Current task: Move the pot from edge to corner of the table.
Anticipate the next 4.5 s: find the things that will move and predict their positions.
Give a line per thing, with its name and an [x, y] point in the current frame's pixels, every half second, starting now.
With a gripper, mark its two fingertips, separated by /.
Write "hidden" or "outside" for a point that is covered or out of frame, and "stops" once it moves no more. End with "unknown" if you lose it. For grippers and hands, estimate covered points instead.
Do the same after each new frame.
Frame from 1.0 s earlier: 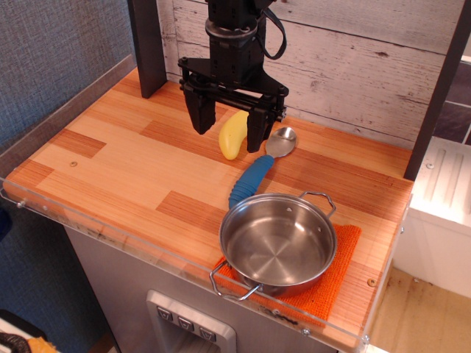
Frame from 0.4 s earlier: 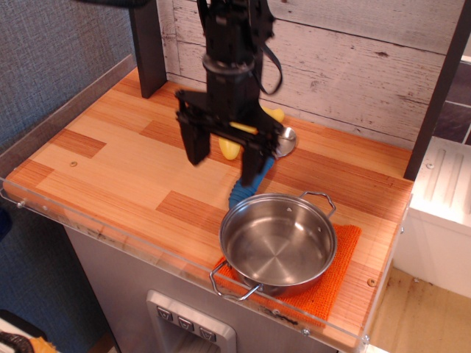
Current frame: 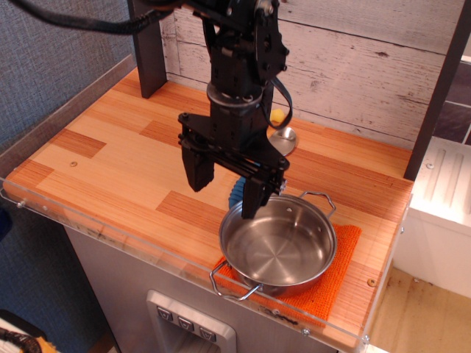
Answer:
steel pot with two handles: [277, 245] [277, 245] [275, 226] [269, 177] [263, 129] [175, 112] [151, 114] [153, 120] [152, 124] [152, 124]
black robot gripper: [197, 190]/[249, 218] [208, 210]/[249, 233] [213, 206]/[244, 224] [209, 167]/[230, 178] [206, 128]/[216, 132] [126, 111]/[135, 113] [105, 113]/[115, 114] [105, 120]/[116, 121] [91, 113]/[127, 116] [120, 94]/[171, 104]

